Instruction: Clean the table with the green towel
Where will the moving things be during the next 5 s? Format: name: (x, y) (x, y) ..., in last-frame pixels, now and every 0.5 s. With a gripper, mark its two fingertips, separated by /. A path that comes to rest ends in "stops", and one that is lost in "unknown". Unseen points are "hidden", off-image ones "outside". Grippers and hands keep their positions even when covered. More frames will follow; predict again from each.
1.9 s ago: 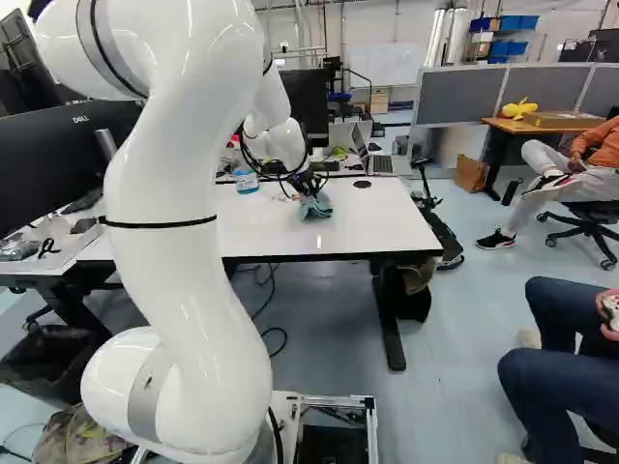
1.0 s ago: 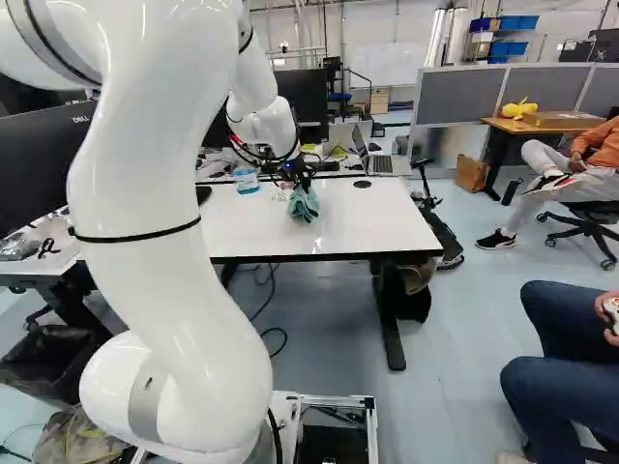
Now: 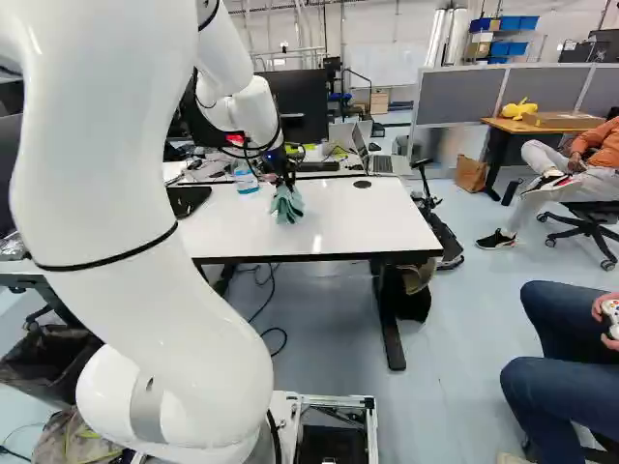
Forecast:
green towel: (286, 204) (291, 188) (288, 183) (287, 188) (286, 190) (285, 192) (284, 194) (283, 195) (281, 196) (277, 196) (274, 195)
robot's right gripper: (291, 196)/(294, 196) (295, 178)/(298, 178) (291, 172)/(295, 172) (290, 175)/(294, 175) (290, 180)/(293, 180) (282, 182)/(285, 181) (283, 189)/(286, 189) (283, 191)/(286, 191) (283, 192)/(286, 192) (283, 192)/(286, 192) (278, 190)/(281, 190)

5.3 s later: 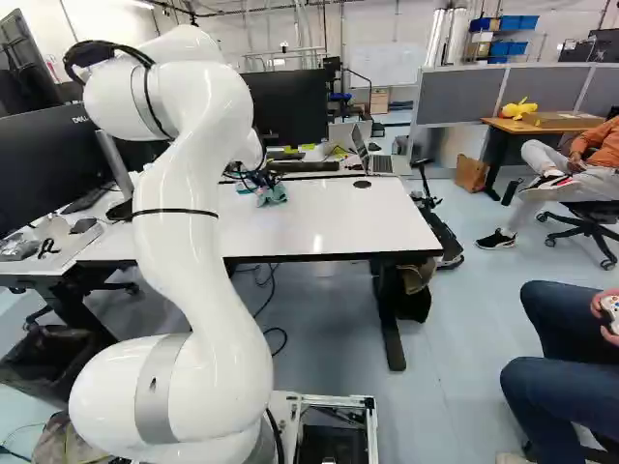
green towel: (272, 195) (275, 198) (279, 201) (283, 204) (291, 201) (292, 197) (287, 195) (277, 197) (272, 201) (278, 204) (288, 204)
robot's right gripper: (271, 191)/(274, 191) (267, 196)/(271, 195) (274, 199)/(277, 199) (285, 200)/(288, 200) (296, 197)/(299, 197) (296, 192)/(299, 192) (287, 190)/(290, 190) (276, 192)/(279, 192) (271, 198)/(275, 197) (278, 201)/(281, 201) (290, 201)/(293, 201)

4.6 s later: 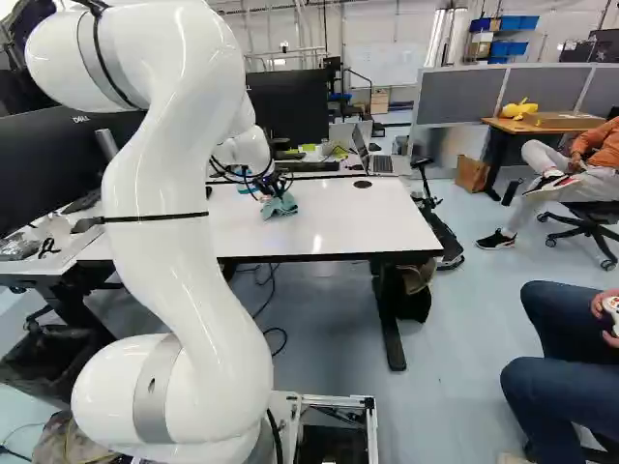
green towel: (280, 205) (290, 204) (298, 201) (298, 197) (294, 194) (291, 193) (287, 193) (282, 193) (276, 196) (272, 194) (271, 192)
robot's right gripper: (280, 202)/(283, 201) (292, 201)/(296, 201) (302, 197)/(305, 197) (302, 192)/(305, 192) (293, 189)/(296, 189) (290, 188)/(293, 188) (288, 186)/(291, 186) (284, 187)/(288, 187) (279, 189)/(283, 189) (276, 189)/(279, 189) (275, 186)/(279, 186)

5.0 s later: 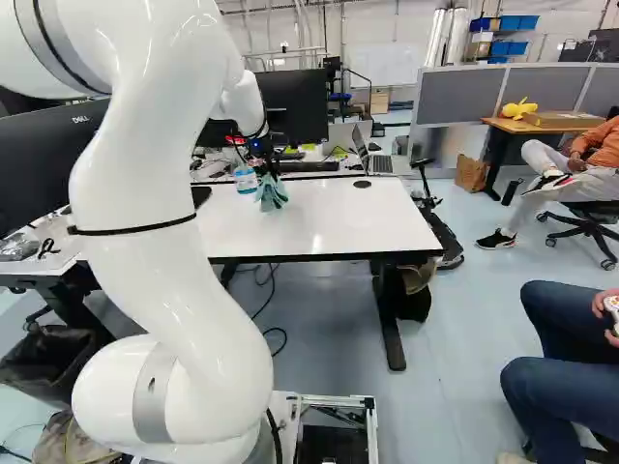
green towel: (271, 192) (280, 185) (282, 182) (282, 185) (282, 189) (281, 193) (281, 194) (281, 195) (280, 196) (276, 197) (272, 198)
robot's right gripper: (275, 186)/(279, 186) (282, 178)/(286, 178) (285, 173)/(288, 173) (284, 172)/(288, 172) (282, 180)/(285, 180) (283, 188)/(286, 188) (283, 190)/(286, 190) (283, 193)/(286, 193) (283, 195)/(286, 195) (282, 194)/(285, 194) (273, 194)/(276, 193)

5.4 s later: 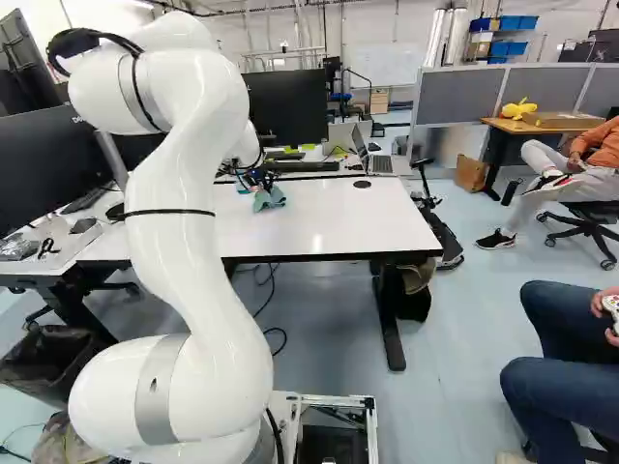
green towel: (269, 198) (272, 202) (280, 202) (284, 200) (279, 199) (273, 200) (272, 201) (280, 202) (285, 199) (287, 194) (281, 192)
robot's right gripper: (269, 198)/(272, 197) (270, 202)/(273, 202) (281, 203)/(285, 203) (286, 198)/(289, 198) (282, 194)/(285, 194) (272, 196)/(275, 196) (270, 201)/(273, 201) (281, 202)/(284, 202) (288, 197)/(292, 197) (289, 192)/(292, 192) (281, 190)/(284, 190)

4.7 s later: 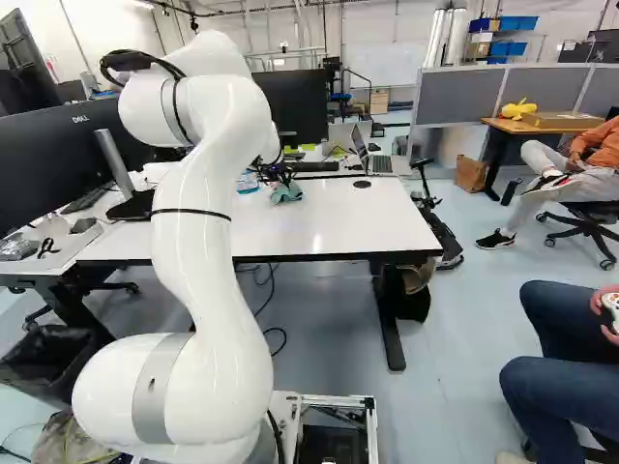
green towel: (286, 192) (278, 192) (269, 196) (270, 199) (269, 199) (266, 200) (260, 200) (259, 200) (267, 199) (281, 200) (294, 200)
robot's right gripper: (287, 191)/(290, 191) (276, 191)/(279, 191) (269, 195)/(272, 195) (271, 199)/(274, 199) (269, 196)/(273, 195) (267, 195)/(271, 195) (264, 196)/(268, 196) (261, 194)/(265, 193) (271, 195)/(275, 195) (285, 195)/(289, 195) (299, 194)/(303, 194)

